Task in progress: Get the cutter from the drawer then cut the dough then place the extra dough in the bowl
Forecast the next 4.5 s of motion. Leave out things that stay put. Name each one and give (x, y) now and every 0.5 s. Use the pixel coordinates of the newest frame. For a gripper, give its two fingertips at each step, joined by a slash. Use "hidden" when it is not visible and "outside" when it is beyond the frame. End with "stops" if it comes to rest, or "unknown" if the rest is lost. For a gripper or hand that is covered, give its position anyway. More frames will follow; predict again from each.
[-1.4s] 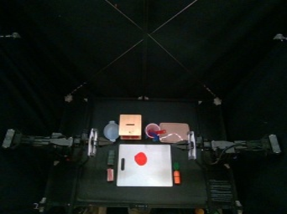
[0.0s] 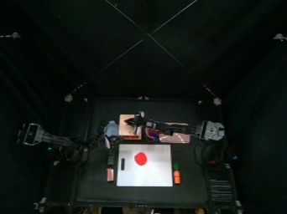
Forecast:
wooden drawer with red front: (130, 130) (130, 130) (130, 130) (130, 130) (130, 130) (130, 130) (130, 130) (130, 134) (129, 137) (129, 139)
left gripper: (123, 138)/(123, 139) (129, 141)/(129, 143) (130, 142)/(130, 143) (130, 140)/(130, 142) (129, 138)/(131, 141) (129, 138)/(131, 140) (130, 138)/(130, 140) (130, 142)/(131, 144) (130, 146)/(131, 148) (130, 149)/(130, 151)

